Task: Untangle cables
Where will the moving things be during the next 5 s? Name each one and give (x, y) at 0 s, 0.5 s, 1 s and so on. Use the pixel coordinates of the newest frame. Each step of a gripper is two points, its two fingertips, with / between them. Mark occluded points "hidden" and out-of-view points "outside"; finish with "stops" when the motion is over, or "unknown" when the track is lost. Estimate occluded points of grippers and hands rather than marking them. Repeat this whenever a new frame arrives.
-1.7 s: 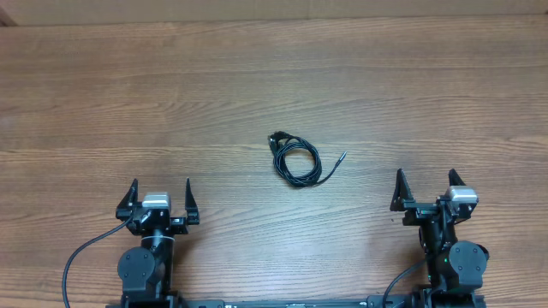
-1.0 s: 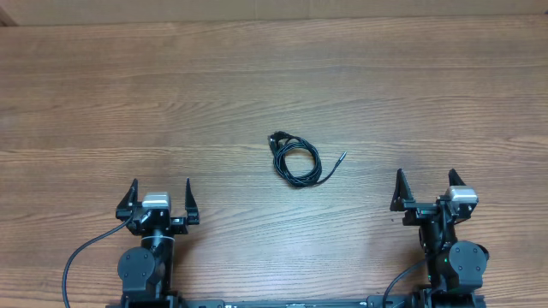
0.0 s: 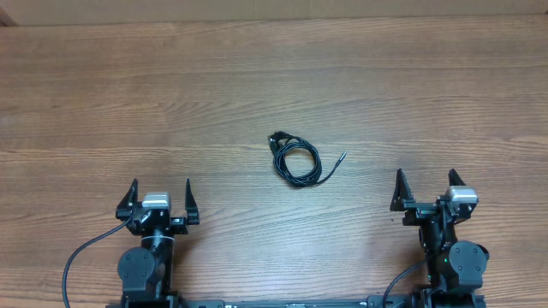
robot's left gripper: (138, 181)/(186, 180) (138, 181)/(186, 180) (139, 181)/(186, 180) (151, 176)/(198, 181) (148, 178)/(203, 195) (134, 183)/(189, 195) (181, 181)/(226, 211) (182, 192)/(225, 213) (171, 189)/(217, 205) stops
robot's right gripper: (401, 171)/(447, 171) (401, 171)/(448, 171) (402, 171)/(449, 171) (400, 170)/(447, 167) (392, 182)/(441, 166) (405, 185)/(457, 172) (393, 221)/(438, 198) (392, 218)/(437, 193) (374, 183)/(412, 168) (336, 151)/(366, 151) (299, 158)/(326, 141)

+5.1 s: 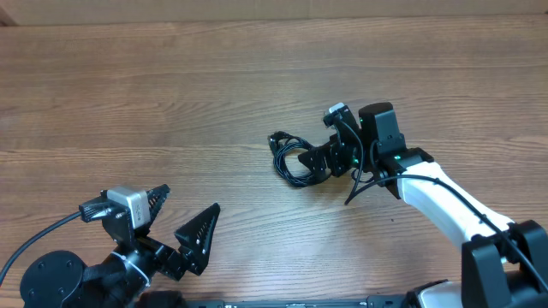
coiled black cable bundle: (298, 160) (299, 159) (297, 165) (290, 162) (282, 175) (271, 192) (259, 207) (251, 213) (251, 214) (259, 202) (268, 191)
robot's left gripper: (169, 188)/(216, 204) (169, 186)/(216, 203) (169, 186)/(216, 203) (163, 184)/(211, 198) (183, 195)/(221, 194) (204, 191)/(236, 199) (217, 188)/(237, 210) (228, 198)/(228, 199) (230, 201)/(230, 201) (232, 201)/(233, 203) (233, 202)/(235, 204)
robot's right gripper: (301, 157)/(329, 140) (308, 166)/(331, 154) (317, 161)/(317, 161) (307, 143)/(308, 143) (292, 154)/(292, 154) (282, 180)/(282, 180) (268, 180)/(268, 180) (263, 198)/(263, 198) (261, 203)/(275, 179) (264, 187)/(264, 187) (273, 162)/(273, 162)

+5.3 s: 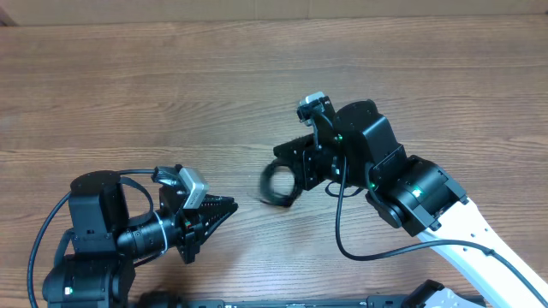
coiled black cable bundle: (281, 181) (268, 184) (268, 184) (268, 184) (268, 184) (268, 184) (270, 185) (274, 188) (276, 184) (276, 173) (276, 157)
robot's left gripper: (234, 202)/(236, 205) (231, 201)/(240, 214) (216, 214)/(228, 218) (213, 210)/(223, 207) (231, 206)/(243, 201) (232, 194)/(247, 190) (247, 193)/(258, 191) (255, 195)/(256, 195) (255, 195)/(255, 195) (255, 171)/(255, 171) (254, 152)/(255, 152)
robot's right gripper: (278, 151)/(278, 151) (280, 174)/(303, 163) (289, 166)/(315, 156) (292, 162)/(318, 153) (291, 164)/(320, 153) (291, 164)/(319, 153) (288, 167)/(316, 156) (287, 167)/(315, 156) (288, 184)/(327, 166) (302, 206)/(340, 183) (292, 179)/(334, 185)

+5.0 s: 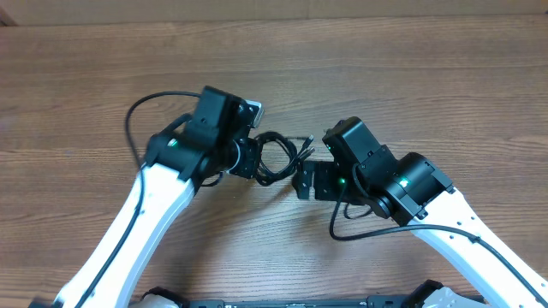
coiled black cable bundle: (276, 157) (273, 155) (273, 155) (277, 154) (282, 153) (299, 144) (345, 121) stops
robot's left gripper: (255, 154)/(255, 154) (246, 148)/(246, 148) (250, 158)/(251, 158) (250, 163)/(251, 164) (250, 164)/(250, 165) (247, 165)/(247, 165) (239, 163)/(240, 163) (239, 170)/(240, 170) (240, 174)/(244, 175) stops
robot's right gripper: (294, 181)/(338, 185) (267, 163)/(297, 179) (280, 167)/(283, 169) (299, 163)/(302, 165) (312, 150)/(317, 151) (333, 135)/(380, 131) (326, 143)/(375, 137) (307, 156)/(352, 144) (337, 144)/(363, 137) (340, 141)/(367, 137) (344, 128)/(369, 128)

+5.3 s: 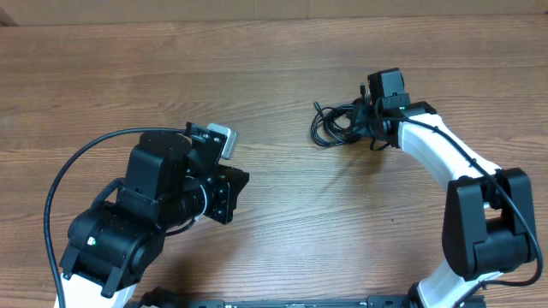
coiled black cable bundle: (341, 121) (341, 128) (337, 134) (325, 132) (304, 145) (290, 155) (285, 154) (283, 152) (283, 149) (295, 136) (324, 113)
robot's left gripper: (243, 176)/(247, 177) (246, 177)/(249, 178) (245, 177)/(249, 178) (244, 176)/(254, 179) (258, 178)/(268, 184) (261, 180)/(269, 185) (259, 178)/(270, 186) (247, 177)/(259, 185) (255, 179)/(256, 179) (255, 179)/(255, 179) (246, 184)/(246, 184)
robot's right gripper: (355, 121)/(376, 126) (357, 127)/(368, 131) (357, 130)/(357, 130) (349, 109)/(349, 109) (320, 136)/(320, 136) (301, 143)/(301, 143) (297, 138)/(297, 138) (300, 135)/(300, 135) (296, 136)/(296, 136) (311, 123)/(312, 123) (352, 104)/(352, 104)

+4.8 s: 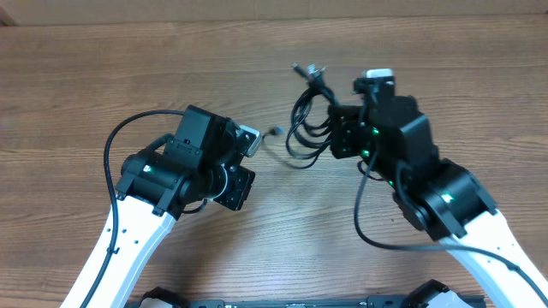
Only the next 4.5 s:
coiled black cable bundle: (312, 120) (327, 115) (311, 137) (297, 150) (290, 158) (286, 164) (282, 171) (276, 177) (279, 172) (278, 167)
robot's left gripper: (249, 185)/(249, 185) (246, 182)/(246, 182) (254, 175)/(259, 178) (264, 170)/(269, 173) (266, 169)/(272, 172) (263, 172)/(272, 178) (252, 166)/(262, 173) (257, 147)/(270, 157) (266, 153)/(266, 154) (265, 150)/(265, 150)
robot's right gripper: (334, 110)/(334, 110) (355, 112)/(355, 112) (333, 124)/(333, 124) (316, 132)/(316, 132) (295, 155)/(295, 155) (292, 159)/(292, 159) (294, 156)/(294, 155) (285, 164)/(286, 164) (285, 164)/(287, 163) (292, 176)/(332, 163)

